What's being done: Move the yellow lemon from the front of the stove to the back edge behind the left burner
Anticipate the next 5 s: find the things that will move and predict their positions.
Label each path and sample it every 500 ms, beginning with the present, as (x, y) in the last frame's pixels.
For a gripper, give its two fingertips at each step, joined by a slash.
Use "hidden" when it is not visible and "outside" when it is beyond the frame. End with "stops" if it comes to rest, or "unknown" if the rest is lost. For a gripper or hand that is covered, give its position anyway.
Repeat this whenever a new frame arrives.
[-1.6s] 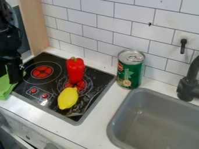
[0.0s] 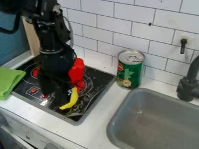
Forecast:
yellow lemon: (68, 98) (67, 99) (67, 99) (57, 92) (42, 78) (34, 52) (40, 51) (44, 56) (41, 56) stops
black robot gripper: (45, 95)/(62, 105) (51, 98)/(68, 107) (56, 101)/(75, 109) (48, 94)/(67, 102) (32, 80)/(52, 87) (26, 54)/(44, 59) (33, 53)/(49, 58) (37, 57)/(52, 61) (34, 59)/(48, 63) (33, 57)/(49, 61) (32, 61)/(48, 64)

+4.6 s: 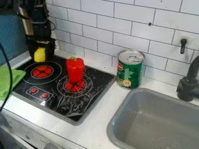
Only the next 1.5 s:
yellow lemon: (41, 55) (42, 55) (46, 54) (45, 54)
black robot gripper: (33, 57)/(49, 61) (31, 61)/(48, 63) (20, 55)/(39, 59) (14, 59)/(33, 64)

